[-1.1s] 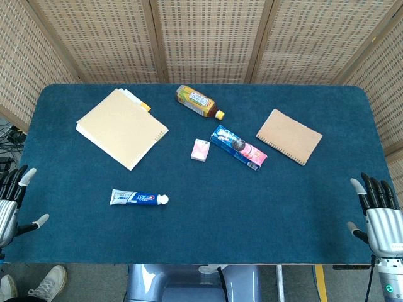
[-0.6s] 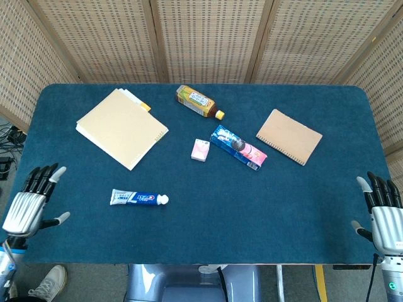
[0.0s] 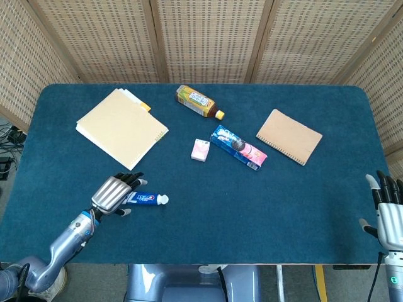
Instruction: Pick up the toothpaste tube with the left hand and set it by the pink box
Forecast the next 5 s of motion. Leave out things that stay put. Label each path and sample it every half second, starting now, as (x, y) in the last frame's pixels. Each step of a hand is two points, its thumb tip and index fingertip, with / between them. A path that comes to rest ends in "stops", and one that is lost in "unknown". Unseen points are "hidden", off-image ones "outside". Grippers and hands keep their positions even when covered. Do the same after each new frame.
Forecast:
blue and white toothpaste tube: (139, 198) (139, 198) (138, 198) (136, 198) (138, 191) (157, 171) (193, 162) (221, 161) (233, 159) (237, 160) (239, 159)
left robot hand: (130, 211)/(147, 182) (130, 208)/(144, 187) (132, 208)/(144, 188) (132, 204)/(141, 189) (134, 198)/(140, 183) (155, 178)/(160, 162) (188, 170)/(194, 152) (214, 168)/(220, 151) (226, 167)/(232, 150) (232, 168)/(237, 149) (234, 166)/(240, 148)
right robot hand: (360, 220)/(367, 176) (359, 220)/(366, 176) (359, 220)/(366, 176) (359, 220)/(366, 175) (353, 219)/(359, 175) (315, 187)/(335, 146) (300, 147)/(310, 119) (272, 128)/(280, 98) (247, 121)/(253, 95) (236, 123)/(241, 100) (230, 126)/(236, 103)

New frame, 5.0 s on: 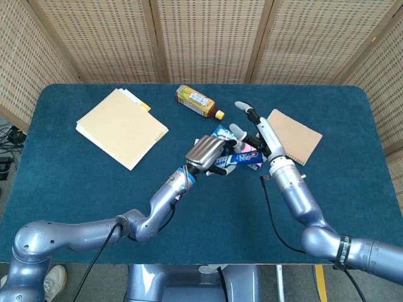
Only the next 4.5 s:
blue and white toothpaste tube: (239, 159) (239, 158) (239, 159) (238, 156) (237, 155) (238, 157) (238, 157) (194, 162) (162, 189) (164, 193)
left robot hand: (234, 166)/(240, 148) (233, 166)/(238, 149) (234, 167)/(239, 149) (232, 164)/(236, 148) (234, 163)/(238, 146) (236, 164)/(240, 147) (238, 164)/(241, 147) (191, 168)/(195, 152) (156, 193)/(169, 165) (113, 183)/(114, 138)
right robot hand: (230, 126)/(236, 103) (241, 123)/(244, 101) (244, 123)/(246, 101) (247, 122)/(249, 101) (245, 122)/(247, 100) (246, 120)/(247, 99) (253, 116)/(250, 98) (285, 118)/(290, 94) (313, 169)/(330, 125) (350, 192)/(349, 146)

